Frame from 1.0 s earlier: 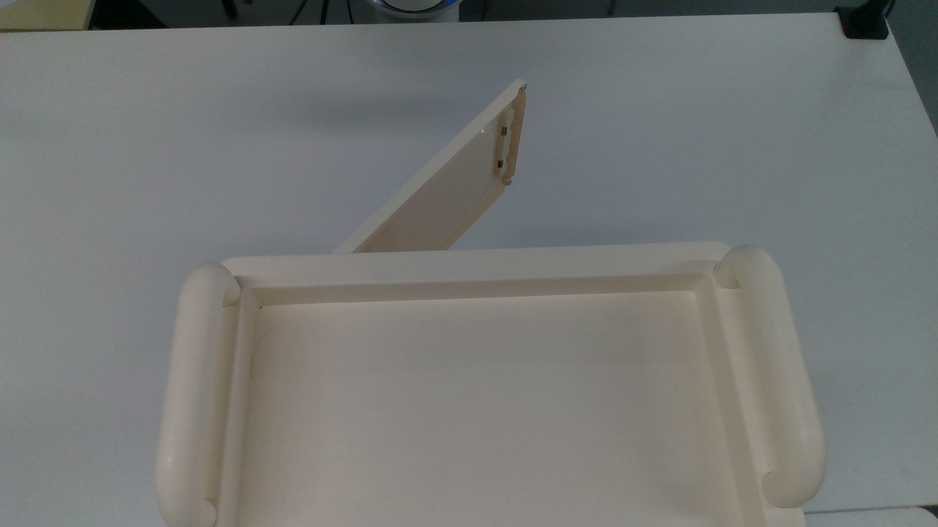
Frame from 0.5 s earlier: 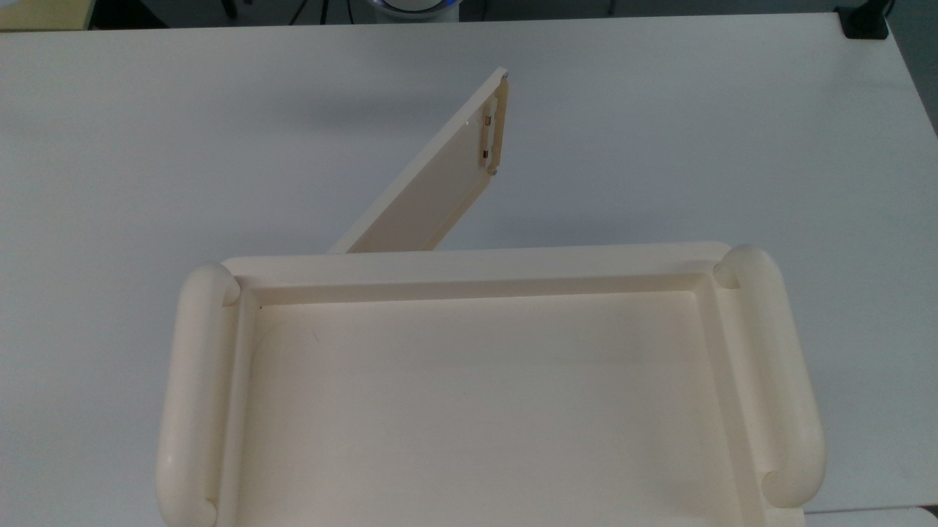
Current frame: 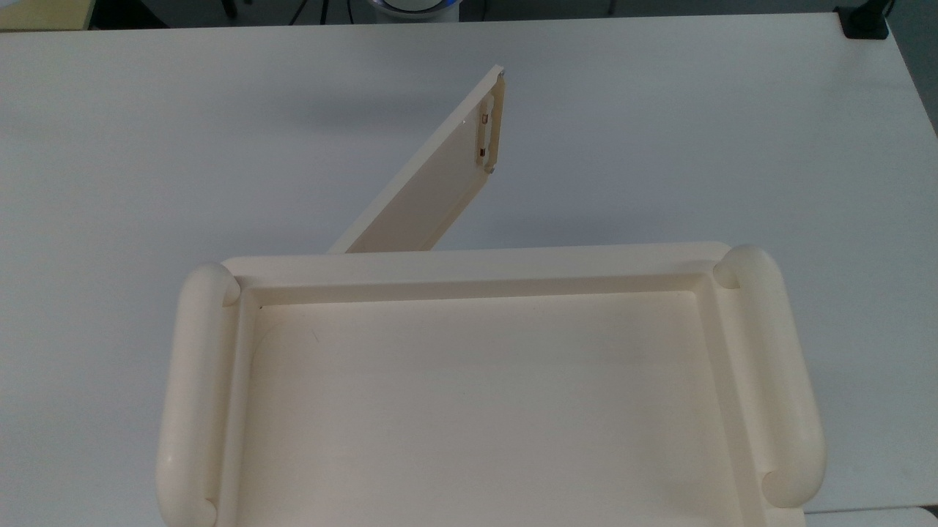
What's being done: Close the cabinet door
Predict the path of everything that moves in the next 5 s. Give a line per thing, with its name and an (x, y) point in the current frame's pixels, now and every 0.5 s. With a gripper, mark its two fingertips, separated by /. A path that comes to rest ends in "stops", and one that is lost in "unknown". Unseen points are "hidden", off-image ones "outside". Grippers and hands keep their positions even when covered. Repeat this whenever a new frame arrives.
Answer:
cream cabinet door: (421, 198) (419, 196) (418, 195) (417, 194) (415, 193) (414, 192) (412, 192) (417, 194) (471, 237) hidden hidden
gripper: outside/(251, 2) outside/(250, 2) outside/(244, 1) outside/(254, 4) (190, 12)/(277, 20) (241, 64)/(314, 59) (333, 83)/(341, 81) (379, 107)/(387, 105) (481, 193)/(488, 190) (552, 248)/(559, 246) (563, 306)/(570, 305)

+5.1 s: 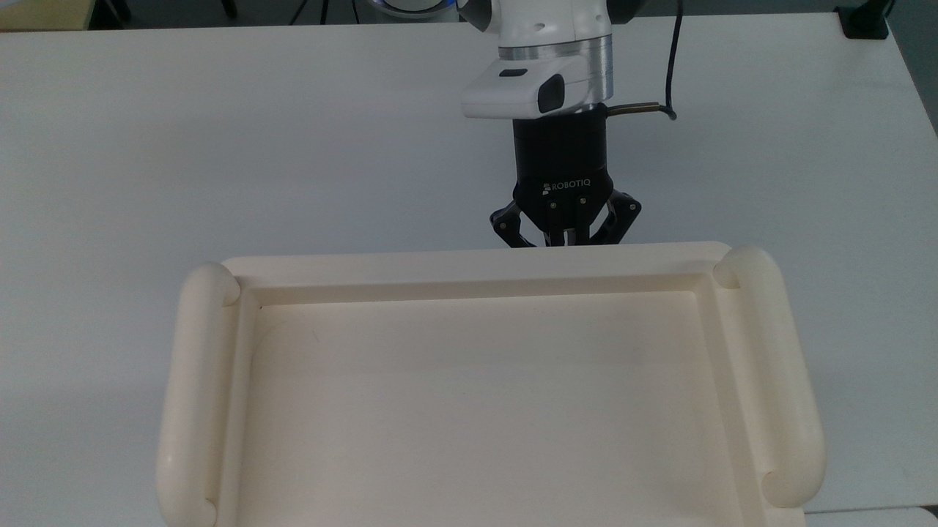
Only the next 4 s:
gripper: (566, 309)/(574, 308) (570, 314)/(579, 313) (562, 332)/(573, 331) (529, 327)/(540, 327) (446, 235)/(461, 236) (366, 159)/(439, 170) (302, 116)/(381, 135) (233, 29)/(314, 51) (224, 28)/(304, 49)

